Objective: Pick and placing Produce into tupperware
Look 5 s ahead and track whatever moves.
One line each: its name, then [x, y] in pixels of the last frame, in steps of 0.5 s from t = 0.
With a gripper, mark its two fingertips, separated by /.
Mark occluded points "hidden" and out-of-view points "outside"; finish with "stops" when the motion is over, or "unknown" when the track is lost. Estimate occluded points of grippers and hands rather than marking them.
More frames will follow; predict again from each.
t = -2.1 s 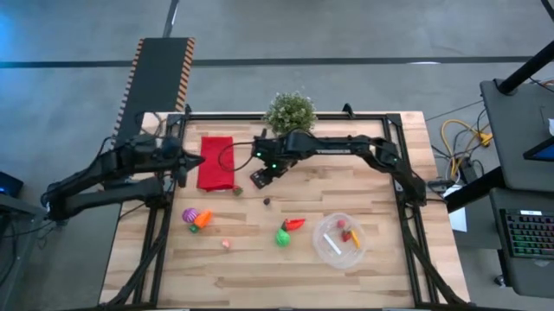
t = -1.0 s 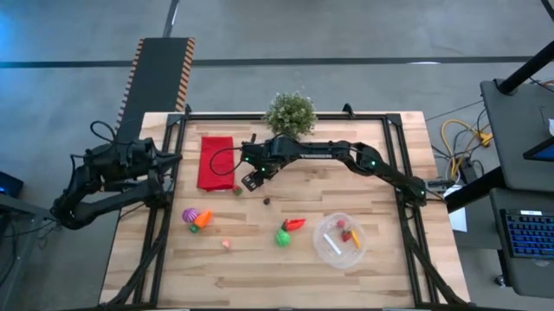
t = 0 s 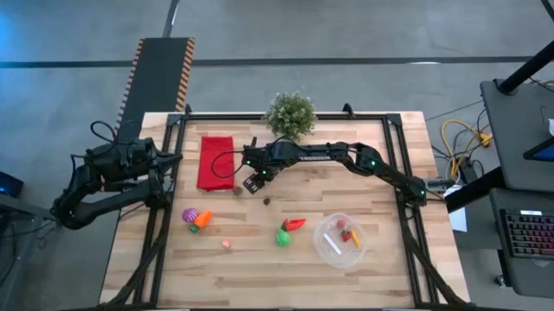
robot's right gripper: [256, 184]/[261, 180] [259, 181]/[261, 179] [276, 186]/[278, 184] [314, 210]/[318, 206] [330, 227]/[334, 225] [335, 229]/[341, 226] [326, 221]/[336, 216] [308, 213]/[312, 203] [303, 227]/[303, 216] [295, 233]/[294, 222] [293, 233]/[293, 223]

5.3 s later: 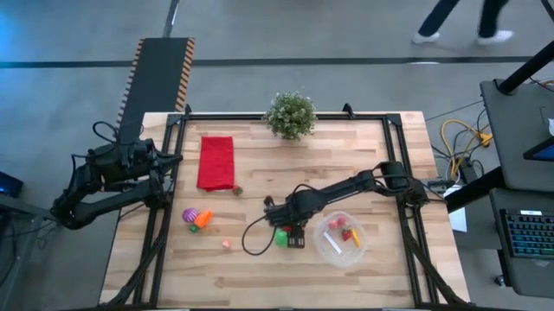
red chili pepper: [293, 225] hidden hidden hidden hidden [334, 240] stops
robot's right gripper: [293, 231]/[293, 221] [296, 223]/[296, 220] [327, 233]/[328, 231] [338, 251]/[341, 248] [340, 245]/[347, 240] [287, 201]/[295, 195] [260, 203]/[267, 197] [263, 200]/[270, 195] [271, 204]/[278, 198] stops

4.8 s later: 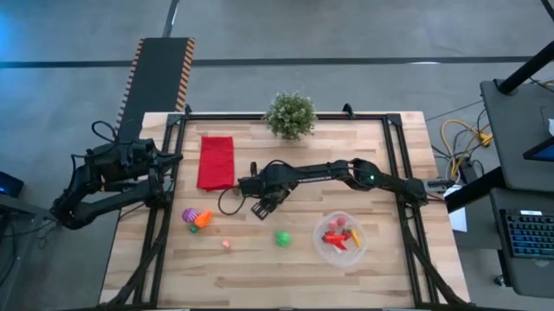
robot's right gripper: [272, 205]/[277, 200] [271, 207]/[277, 201] [274, 203]/[276, 201] [288, 206]/[290, 204] [326, 221]/[328, 220] [349, 236]/[351, 235] [344, 238]/[352, 237] [301, 215]/[309, 212] [254, 194]/[260, 189] [243, 190]/[250, 183] [235, 192]/[240, 185]

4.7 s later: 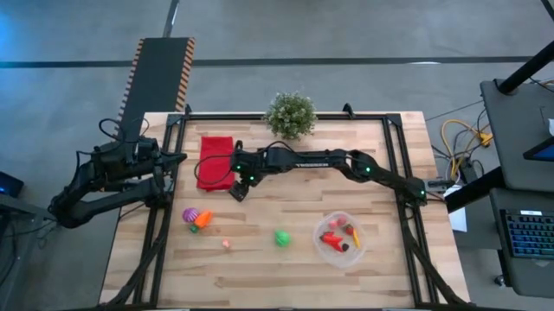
green toy cabbage: [282, 238] [282, 238] [282, 238] [282, 238] [282, 238] [283, 238] [284, 239] [285, 237] [285, 232] [286, 228] [289, 226]
robot's right gripper: [236, 189]/[242, 182] [234, 193]/[240, 186] [242, 188]/[248, 181] [281, 214]/[284, 204] [285, 232]/[290, 221] [281, 243]/[288, 233] [283, 242]/[290, 233] [280, 237]/[287, 227] [287, 237]/[296, 224] [281, 232]/[290, 220] [287, 229]/[293, 220]

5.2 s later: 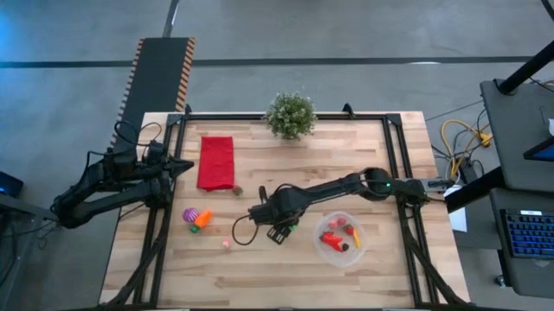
green toy cabbage: [290, 225] hidden hidden [353, 244] stops
robot's left gripper: [196, 164]/[196, 164] [196, 164]/[196, 164] [196, 164]/[196, 164] [196, 164]/[196, 164] [196, 163]/[196, 163] [196, 166]/[196, 166] [196, 166]/[196, 166] [196, 167]/[196, 167] [202, 183]/[202, 183] [189, 199]/[189, 199] [200, 203]/[200, 203]
robot's right gripper: [287, 228]/[294, 219] [318, 223]/[329, 215] [337, 239]/[350, 234] [344, 240]/[359, 234] [278, 213]/[291, 206] [248, 200]/[257, 189] [234, 193]/[241, 182] [242, 188]/[248, 178] [271, 147]/[281, 137] [290, 150]/[301, 141] [294, 157]/[303, 146]

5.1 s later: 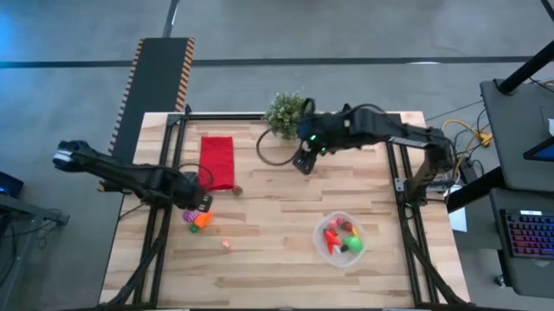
orange toy carrot: [201, 221] [201, 221] [201, 221] hidden hidden [217, 246] [224, 255] stops
purple striped onion: [190, 215] [190, 215] hidden hidden hidden hidden [213, 205] [223, 207] [230, 204] [233, 202] hidden
robot's left gripper: [199, 206]/[199, 206] [186, 205]/[194, 207] [187, 209]/[192, 216] [184, 213]/[185, 221] [186, 212]/[187, 221] [196, 211]/[198, 219] [200, 199]/[205, 204] [209, 204]/[217, 210] [220, 198]/[229, 202] [227, 197]/[236, 201] [236, 201]/[245, 204]
robot's right gripper: [297, 152]/[305, 141] [318, 136]/[324, 123] [322, 142]/[329, 130] [311, 138]/[319, 128] [311, 138]/[319, 128] [311, 138]/[320, 129] [313, 141]/[322, 131] stops

